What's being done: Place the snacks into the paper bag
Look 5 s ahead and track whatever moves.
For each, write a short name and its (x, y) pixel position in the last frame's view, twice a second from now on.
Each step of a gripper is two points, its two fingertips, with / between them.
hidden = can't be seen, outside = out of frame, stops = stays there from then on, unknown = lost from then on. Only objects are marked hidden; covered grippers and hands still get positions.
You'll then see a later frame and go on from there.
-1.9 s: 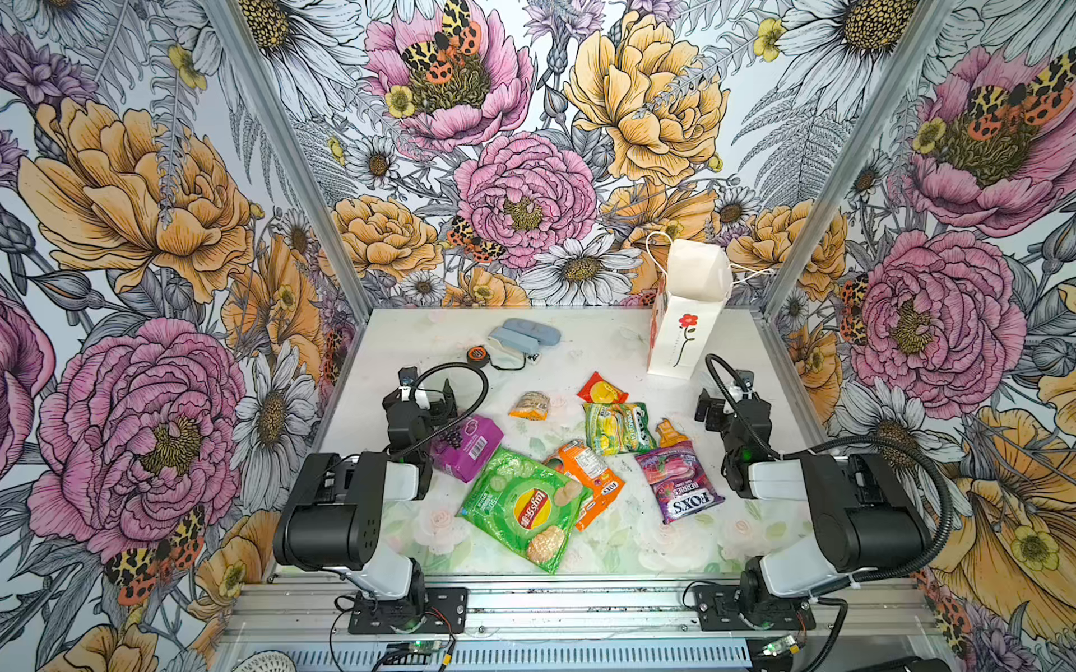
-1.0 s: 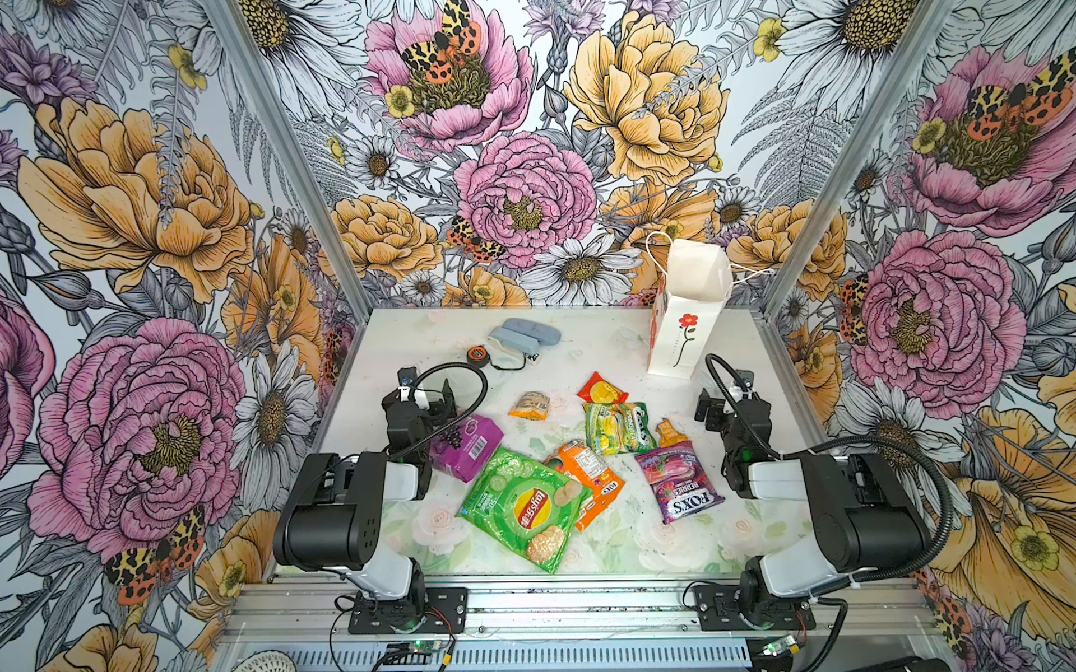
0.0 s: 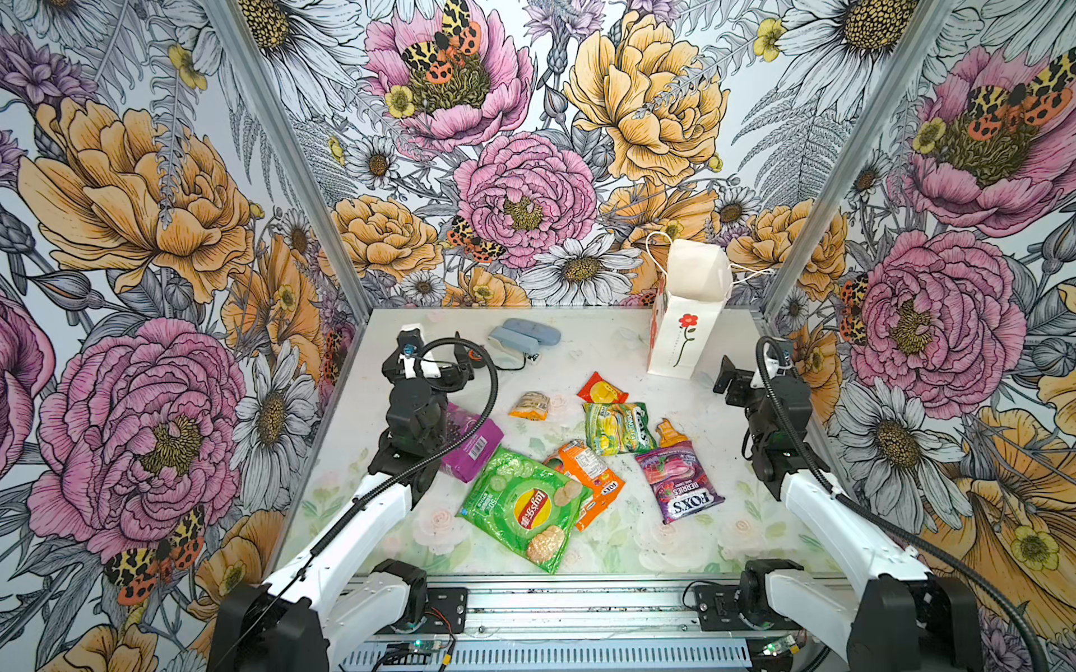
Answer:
white paper bag with red flower: (688, 309) (688, 309) (688, 309) (688, 309) (688, 309) (689, 309) (689, 309) (706, 312) (723, 334) (727, 349) (730, 360)
robot's left gripper: (407, 342)/(457, 335) (368, 352)/(398, 333) (411, 363)/(441, 344) (442, 367)/(487, 365) (426, 374)/(474, 373) (424, 376)/(473, 374) (424, 377)/(472, 375) (419, 377)/(468, 374) (418, 379)/(467, 375) (439, 388)/(484, 385) (522, 441)/(564, 462)
robot's right gripper: (726, 358)/(774, 367) (754, 347)/(797, 367) (759, 326)/(797, 350) (754, 278)/(792, 300) (733, 273)/(766, 290) (726, 282)/(750, 294) (731, 291)/(736, 293) (743, 293)/(744, 293) (767, 327)/(768, 327) (768, 359)/(769, 360) (769, 364)/(769, 364)

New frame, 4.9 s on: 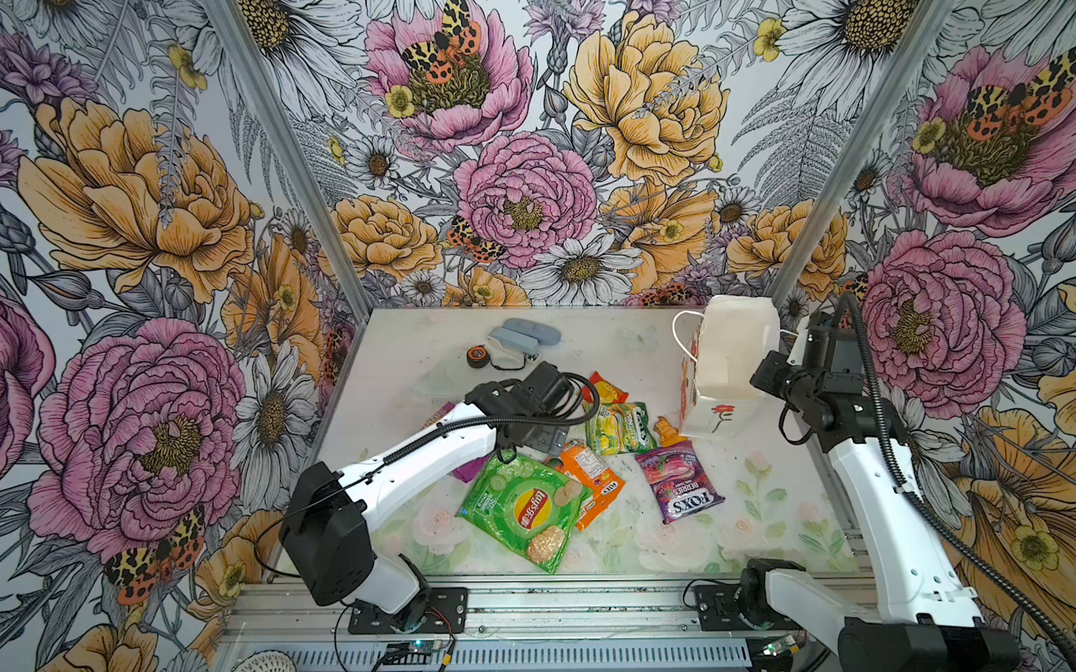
white paper bag with red flower: (730, 361) (731, 354) (734, 349) (737, 351) (732, 355) (726, 356) (716, 357) (709, 357) (700, 356) (689, 358) (682, 361)
green Lay's chip bag: (525, 507) (525, 507) (525, 507) (523, 506) (519, 504) hidden hidden (629, 311) (657, 309) (685, 306) (695, 309)
robot's left gripper: (512, 421)/(555, 437) (546, 492)/(585, 524) (545, 514)/(578, 545) (543, 520)/(562, 540) (548, 513)/(554, 518) (563, 465)/(563, 466) (584, 401)/(585, 401) (614, 320)/(615, 320) (664, 286)/(665, 286) (692, 274)/(693, 275) (709, 283)/(710, 283)
robot's right gripper: (767, 366)/(768, 366) (770, 355)/(771, 355) (770, 358)/(771, 359) (773, 359)/(774, 359) (771, 359)/(772, 359) (765, 359)/(766, 359) (750, 358)/(750, 358) (742, 352)/(743, 353) (728, 348)/(729, 349) (713, 347)/(714, 347) (709, 347)/(710, 348)

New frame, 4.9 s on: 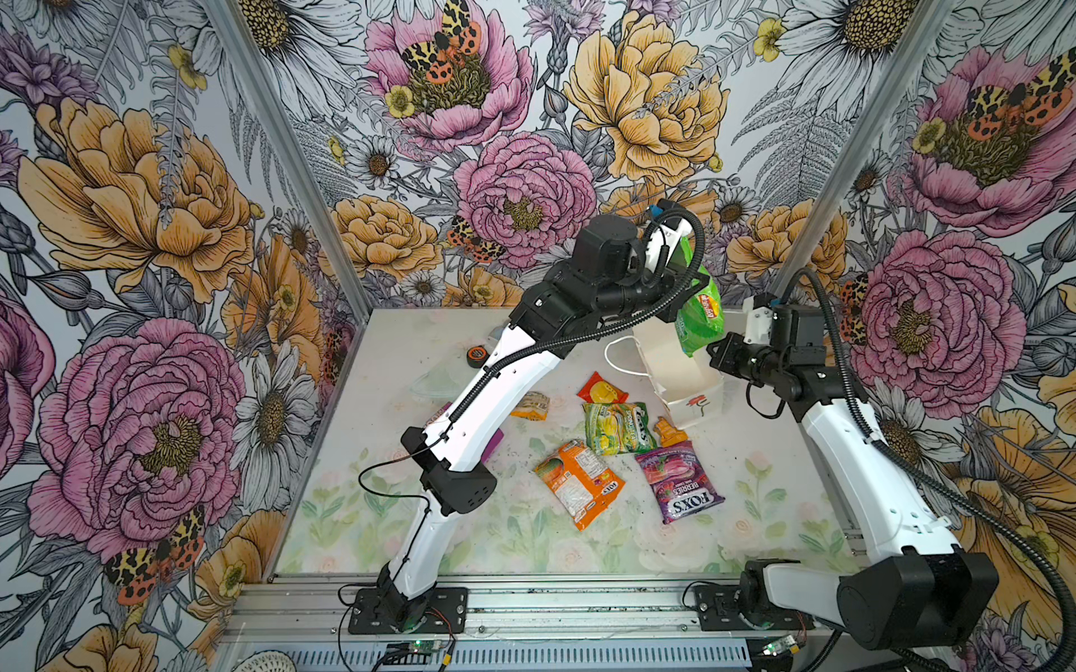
white paper bag with red flower: (683, 361) (682, 361) (681, 361) (677, 358) (675, 357) (672, 360) (674, 358) (689, 349) (708, 344) stops
green Lay's chip bag: (696, 304) (690, 327) (683, 350) (673, 351) (669, 354) (667, 360) hidden (693, 356) (712, 360) hidden hidden
robot's left gripper: (707, 280)/(708, 280) (706, 308)/(706, 308) (697, 327)/(697, 327) (681, 331)/(681, 331) (666, 337)/(667, 337) (665, 342)/(665, 342) (653, 335)/(670, 340) (639, 297)/(673, 305) (493, 326)/(530, 322) (416, 405)/(450, 384) (413, 413)/(441, 387)
robot's right gripper: (709, 347)/(710, 348) (710, 347)/(710, 347) (710, 347)/(711, 347) (712, 346)/(713, 346) (711, 348)/(712, 349) (702, 350)/(702, 350) (707, 349)/(708, 349) (726, 340)/(727, 340) (744, 340)/(745, 341) stops

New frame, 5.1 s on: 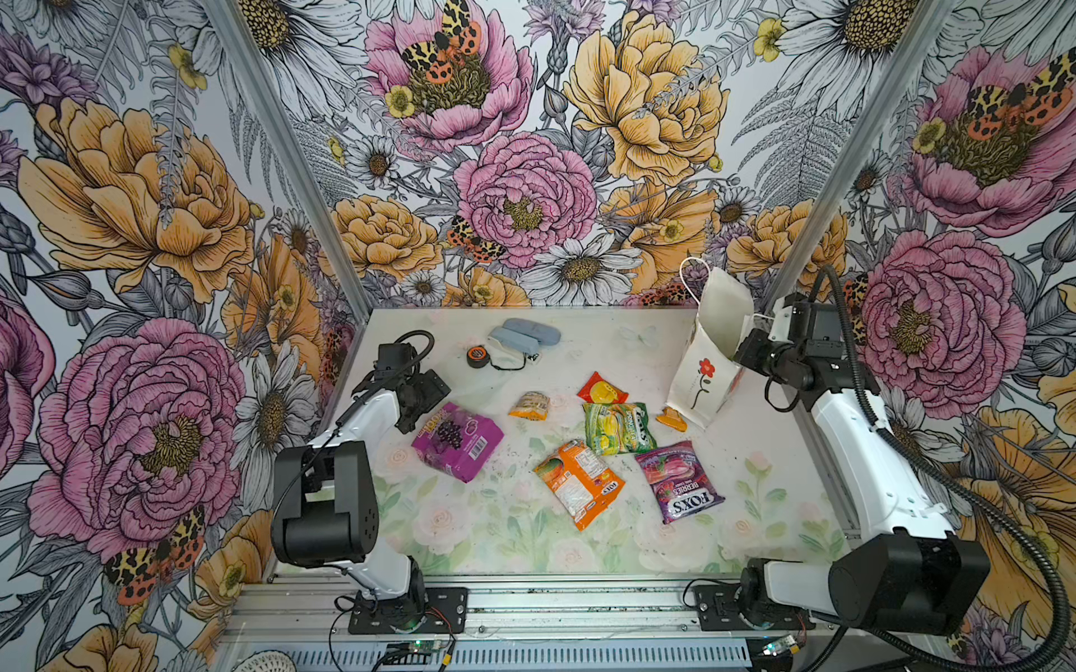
white paper bag with red flower: (711, 348) (711, 348) (711, 348) (711, 348) (711, 349) (707, 348) (694, 346) (689, 345) (679, 346) (664, 351) (652, 355)
purple grape snack bag: (459, 442) (485, 446) (519, 450) (519, 452) (524, 451) (530, 449) (521, 442) (550, 393) (599, 333) (642, 312) (638, 335)
orange and white snack bag: (580, 482) (580, 482) (599, 487) stops
robot's left gripper: (416, 417)/(443, 390) (434, 439)/(465, 413) (482, 458)/(517, 437) (461, 465)/(494, 441) (498, 469)/(522, 456) (515, 458)/(523, 455) (505, 446)/(509, 445) (523, 395)/(526, 395) (583, 327)/(586, 328) (634, 297)/(636, 297) (626, 328)/(629, 328)
robot's right gripper: (742, 347)/(743, 347) (741, 347)/(742, 347) (740, 347)/(741, 347) (739, 347)/(740, 347) (738, 349)/(739, 349) (737, 350)/(738, 351) (719, 344)/(719, 344) (711, 342)/(712, 342) (706, 338)/(706, 338) (689, 337)/(690, 338) (679, 337)/(680, 337)

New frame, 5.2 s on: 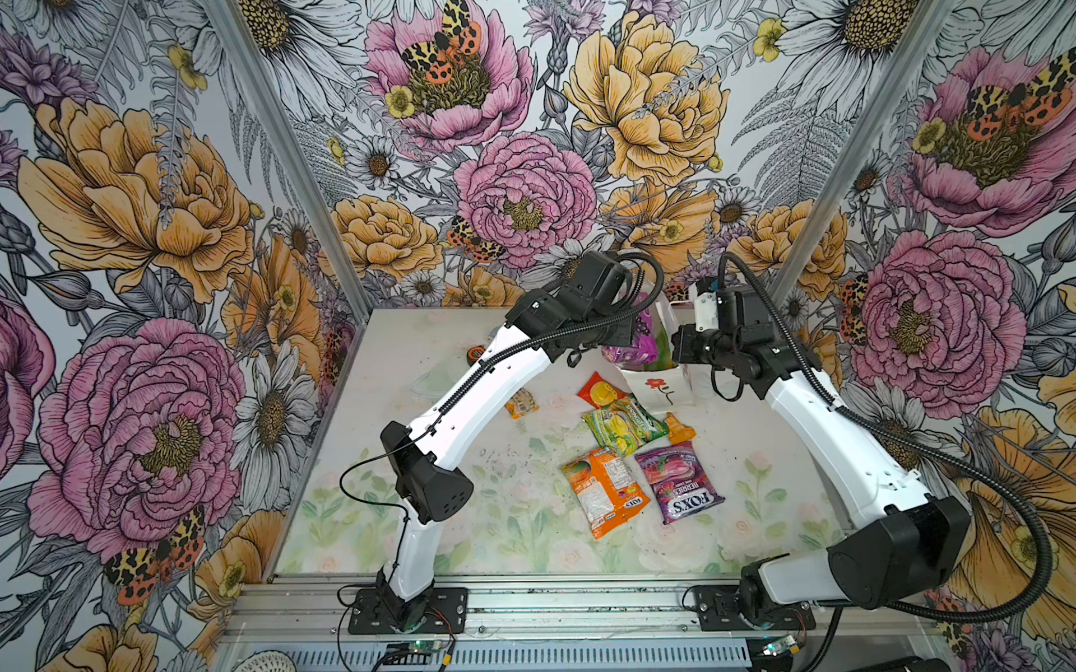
white paper bag with red flower: (649, 356) (638, 358) (633, 358) (626, 361) (625, 361) (637, 358) (651, 355) (664, 352) (670, 349) stops
green Lay's chip bag: (656, 356) (645, 356) (638, 355) (631, 354) (630, 354) (644, 356) (659, 358) (671, 360) hidden hidden hidden
purple grape snack bag: (632, 338) (620, 343) (613, 349) (613, 357) (618, 364) (627, 361) (638, 356) (649, 352) (664, 348) stops
robot's left gripper: (622, 326)/(625, 326) (611, 333)/(613, 333) (603, 336)/(606, 336) (609, 345)/(611, 344) (616, 352)/(618, 352) (619, 356)/(623, 355) (617, 351)/(637, 349) (600, 321)/(634, 320) (532, 339)/(571, 338) (462, 387)/(496, 373) (448, 409)/(479, 390)
robot's right gripper: (674, 338)/(675, 338) (662, 336)/(663, 336) (656, 337)/(657, 337) (648, 339)/(649, 339) (647, 340)/(648, 340) (648, 340)/(649, 340) (661, 341)/(662, 341) (694, 335)/(695, 335) (704, 336)/(705, 336) stops

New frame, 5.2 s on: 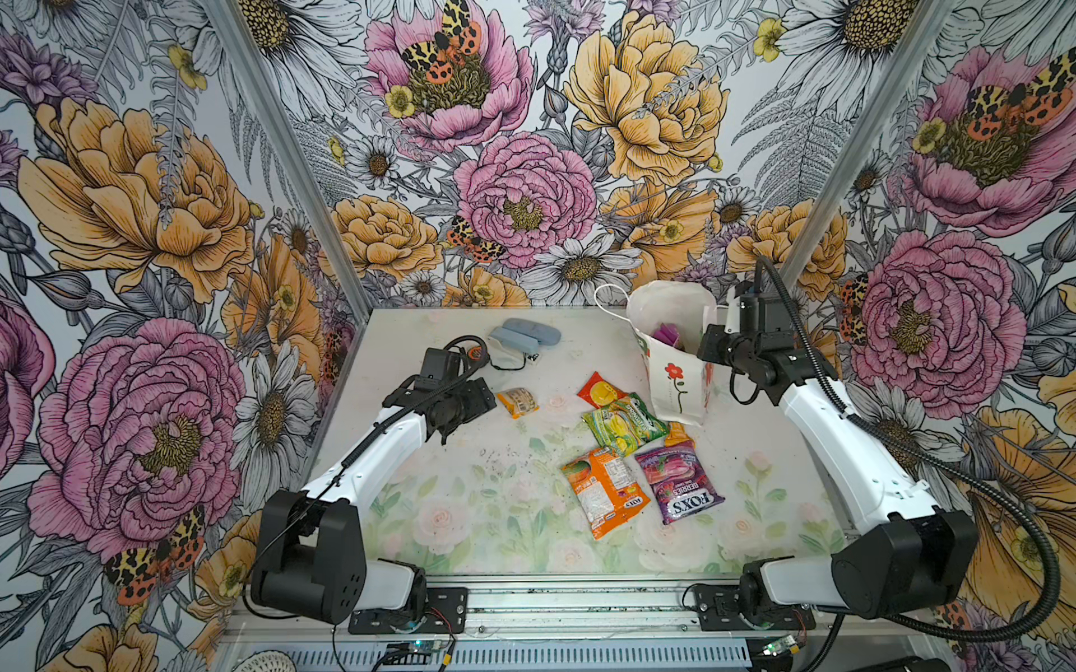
orange and white snack bag: (604, 489) (604, 489) (604, 489) (591, 474) (572, 455) (569, 452) (570, 452) (570, 452) (566, 455) (581, 437) (595, 420)
robot's left gripper: (464, 416)/(494, 399) (548, 449)/(584, 454) (603, 497)/(627, 530) (595, 481)/(614, 514) (554, 454)/(580, 482) (584, 452)/(611, 482) (580, 452)/(602, 475) (585, 460)/(590, 465) (580, 463)/(583, 465) (587, 446)/(589, 448) (608, 385)/(611, 386)

